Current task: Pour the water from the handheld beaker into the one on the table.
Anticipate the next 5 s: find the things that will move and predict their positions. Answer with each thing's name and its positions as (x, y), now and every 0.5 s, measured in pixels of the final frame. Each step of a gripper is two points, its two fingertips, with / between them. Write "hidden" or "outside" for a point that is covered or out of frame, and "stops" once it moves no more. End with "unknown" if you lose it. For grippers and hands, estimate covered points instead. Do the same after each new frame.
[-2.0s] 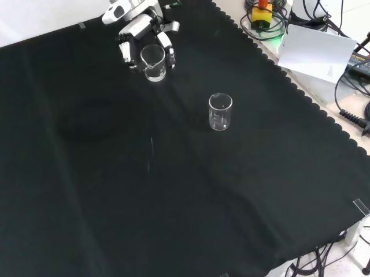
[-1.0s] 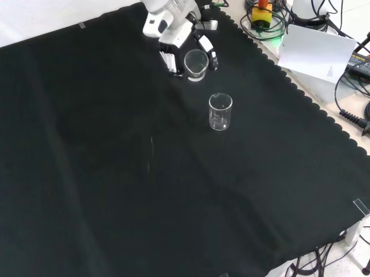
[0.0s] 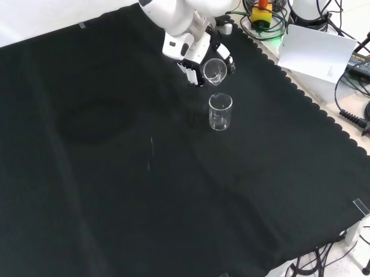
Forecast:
clear glass beaker: (214, 71) (218, 73) (220, 75) (219, 76) (219, 77) (219, 77) (220, 77) (221, 79) stops
white and black robot gripper: (200, 84)/(231, 70) (205, 88)/(235, 72) (207, 89)/(236, 73) (206, 91)/(236, 75) (206, 92)/(236, 75) (206, 92)/(237, 75) (208, 93)/(238, 76) stops

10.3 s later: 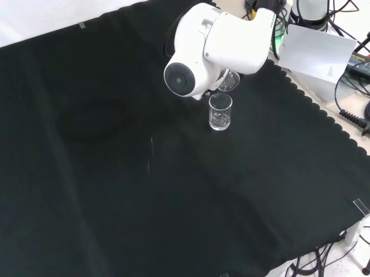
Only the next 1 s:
clear glass beaker: (227, 76) (225, 74) (220, 69)
white and black robot gripper: (212, 91)/(243, 74) (211, 89)/(243, 72) (206, 84)/(238, 68)

